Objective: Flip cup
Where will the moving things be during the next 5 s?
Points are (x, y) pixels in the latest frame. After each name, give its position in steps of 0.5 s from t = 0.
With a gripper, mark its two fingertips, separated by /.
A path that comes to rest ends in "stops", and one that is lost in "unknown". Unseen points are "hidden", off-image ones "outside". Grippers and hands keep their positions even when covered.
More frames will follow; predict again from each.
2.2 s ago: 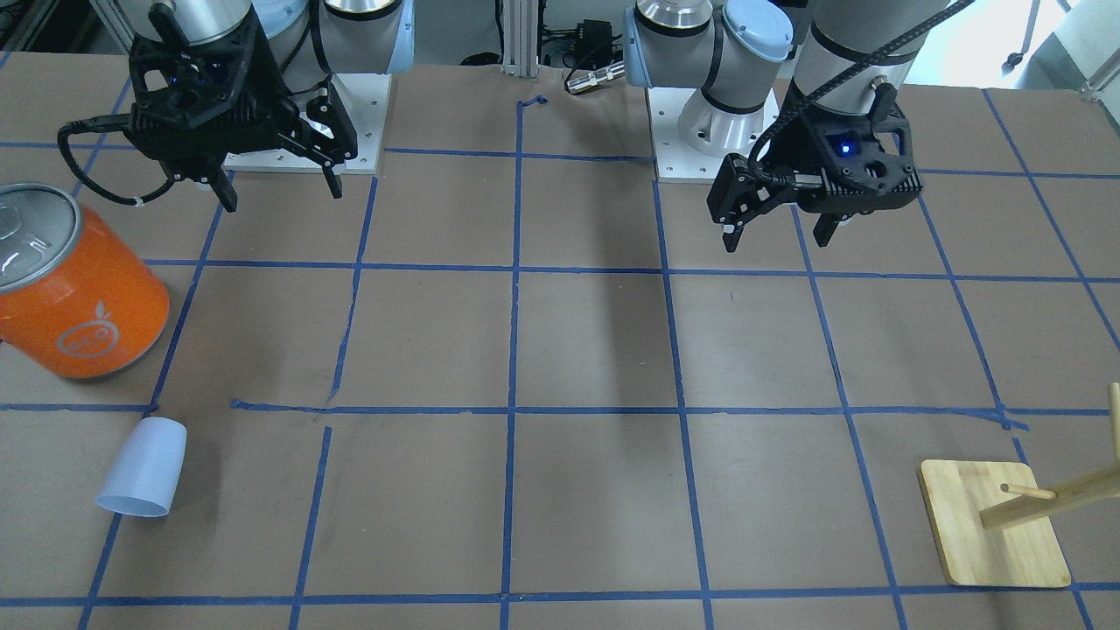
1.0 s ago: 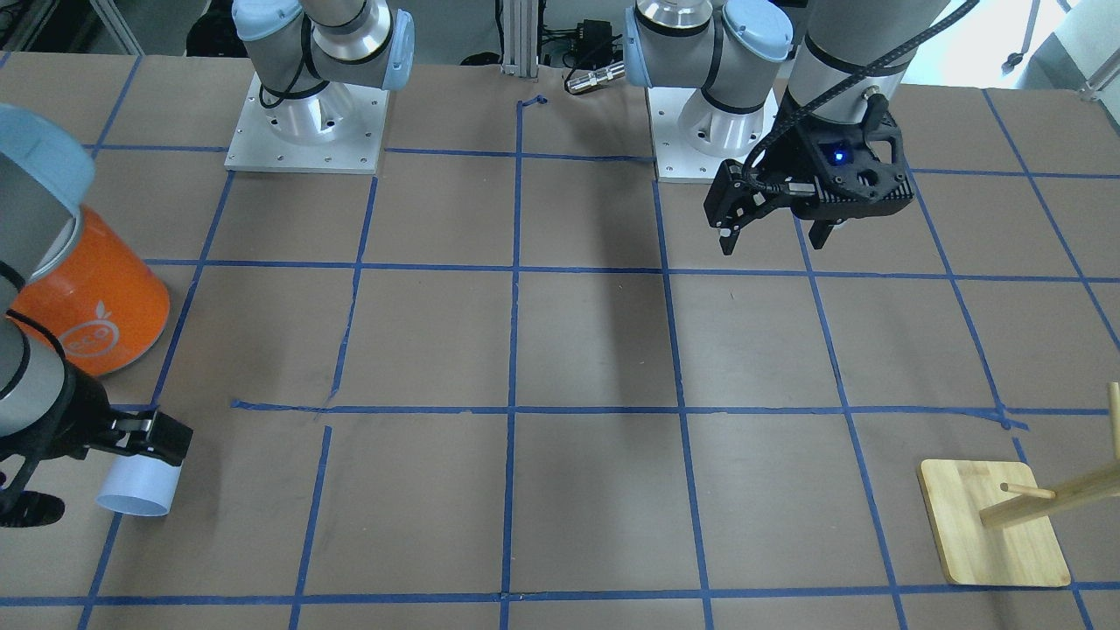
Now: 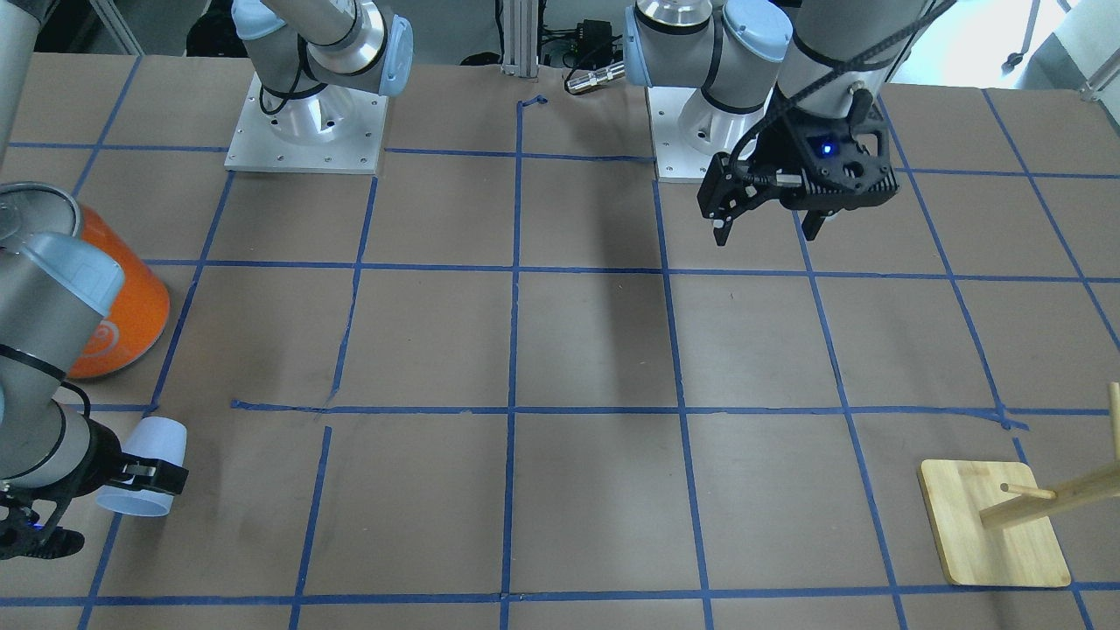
light blue cup: (143, 467) (147, 468) (150, 469) (229, 464) (326, 457) (408, 447) (479, 433) (542, 422) (553, 424) stops
robot's left gripper: (802, 238)/(721, 244) (807, 213)/(724, 217) (808, 208)/(724, 212) (807, 208)/(725, 212) (805, 209)/(724, 214) (816, 218)/(737, 225) (828, 224)/(750, 232) (828, 223)/(750, 232) (824, 225)/(748, 233) (831, 224)/(754, 234) (830, 244)/(754, 256)
robot's right gripper: (175, 488)/(100, 477) (187, 486)/(114, 477) (188, 489)/(122, 485) (186, 483)/(117, 488) (344, 441)/(277, 474) (502, 397)/(465, 444) (554, 392)/(543, 443) (567, 393)/(562, 443) (568, 380)/(562, 438) (520, 347)/(504, 410) (414, 304)/(365, 366)

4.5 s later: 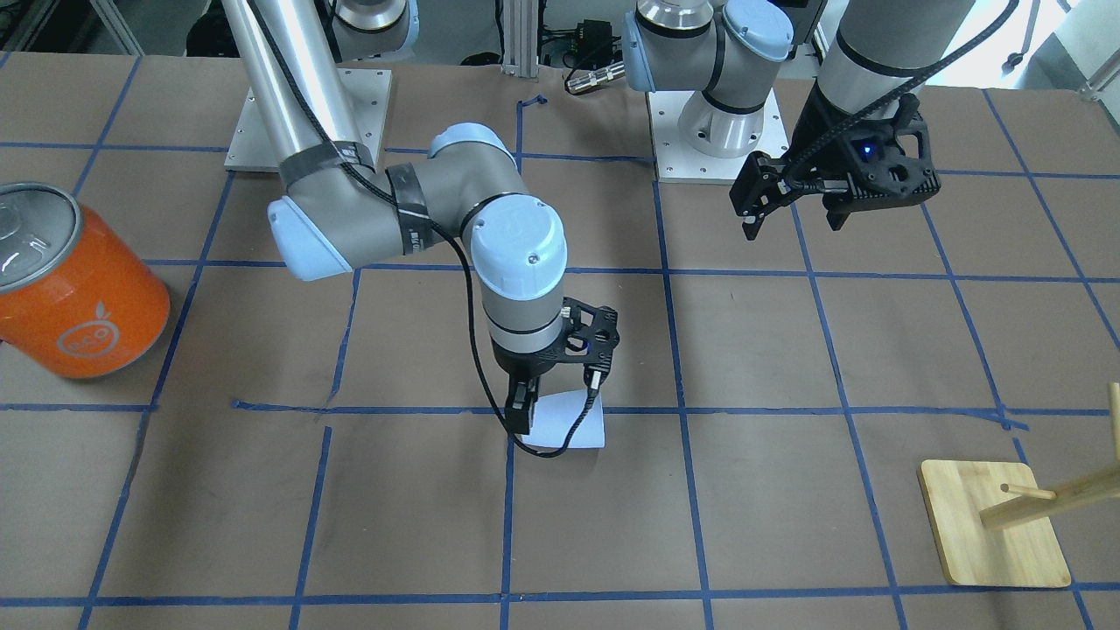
light blue cup: (562, 425) (562, 425) (562, 425) (562, 425) (562, 425) (562, 425) (567, 428) (615, 443) (721, 469) (804, 489) (810, 487)
robot's left gripper: (832, 224)/(755, 234) (829, 248)/(753, 260) (761, 341)/(694, 344) (693, 395)/(635, 392) (637, 413)/(585, 407) (605, 419)/(553, 412) (579, 433)/(548, 429) (570, 449)/(565, 449) (655, 472)/(650, 473) (790, 496)/(785, 496) (815, 501)/(810, 501)
robot's right gripper: (515, 345)/(498, 408) (407, 300)/(356, 361) (335, 229)/(248, 259) (306, 197)/(208, 205) (298, 174)/(196, 179) (280, 173)/(175, 175) stops

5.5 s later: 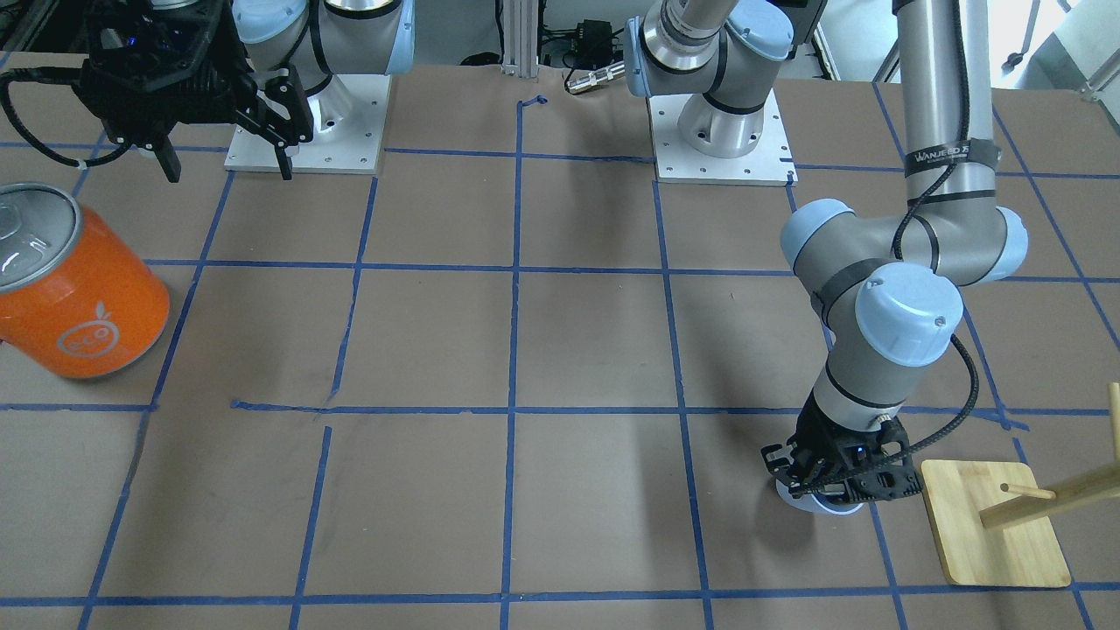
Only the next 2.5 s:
robot's left gripper: (800, 491)/(795, 492) (811, 487)/(779, 491) (853, 420)/(779, 428) (897, 313)/(814, 326) (848, 261)/(769, 266) (842, 217)/(763, 221)

